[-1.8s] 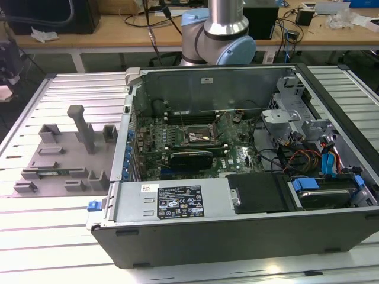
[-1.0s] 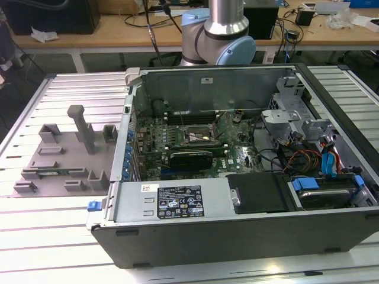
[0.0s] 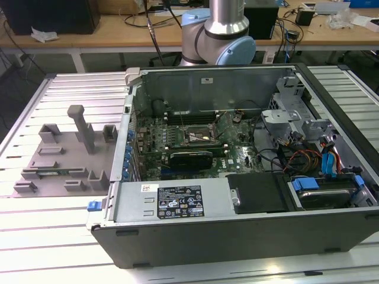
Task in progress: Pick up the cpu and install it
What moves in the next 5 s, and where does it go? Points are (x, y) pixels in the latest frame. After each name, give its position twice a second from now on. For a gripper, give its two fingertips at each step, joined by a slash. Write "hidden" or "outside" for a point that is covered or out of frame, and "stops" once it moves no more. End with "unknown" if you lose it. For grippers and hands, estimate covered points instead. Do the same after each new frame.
square silver CPU: hidden hidden hidden hidden hidden (0, 35) (17, 38) (35, 43) (52, 50) (68, 57) (82, 64)
gripper: outside outside outside outside outside (20, 35)/outside (38, 37)/(10, 37) (56, 43)/(28, 43) (70, 48)/(43, 49) (86, 56)/(60, 57) (100, 65)/(75, 65)

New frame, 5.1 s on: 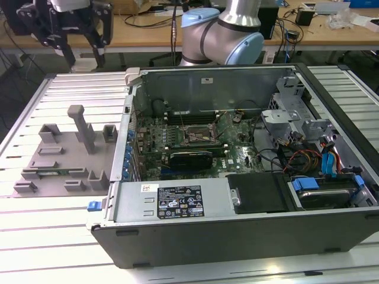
square silver CPU: (85, 65) (96, 70) (107, 75) (118, 80) (132, 84) (147, 88) (162, 92) (178, 95) (187, 97) (192, 99) (196, 102)
gripper: (101, 66)/(76, 66) (111, 71)/(86, 71) (120, 77)/(96, 77) (132, 81)/(108, 81) (149, 87)/(126, 87) (162, 90)/(140, 90) (176, 94)/(154, 93) (191, 97)/(169, 97) (203, 99)/(181, 98) (203, 101)/(182, 100) (207, 105)/(186, 104)

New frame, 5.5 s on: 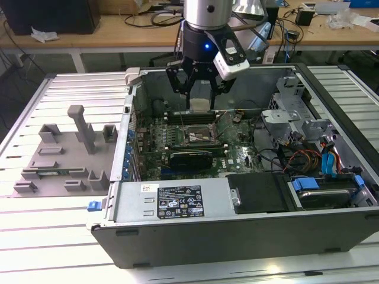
square silver CPU: (200, 105) (203, 110) (202, 112) (202, 114) (201, 117) (200, 118) (199, 119) stops
gripper: (211, 108)/(191, 108) (213, 112)/(193, 112) (212, 113)/(193, 113) (211, 116)/(192, 115) (210, 118)/(192, 118) (209, 120)/(191, 120) (209, 120)/(191, 121) stops

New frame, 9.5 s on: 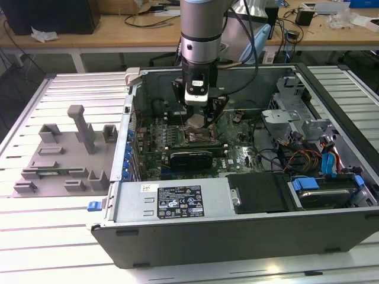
gripper: (206, 127)/(192, 119) (206, 127)/(193, 119) (205, 128)/(193, 118) (204, 128)/(194, 118) (203, 129)/(196, 118) (202, 129)/(197, 118) (201, 130)/(198, 118) (201, 130)/(198, 118) (201, 132)/(198, 120) stops

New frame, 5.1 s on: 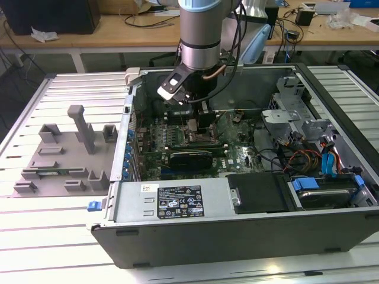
square silver CPU: (197, 125) (197, 126) (197, 128) (198, 129) (198, 131) stops
gripper: (201, 134)/(198, 122) (201, 135)/(198, 123) (201, 136)/(198, 124) (202, 138)/(199, 126) (202, 139)/(199, 127) (202, 139)/(199, 127) (202, 142)/(200, 130) stops

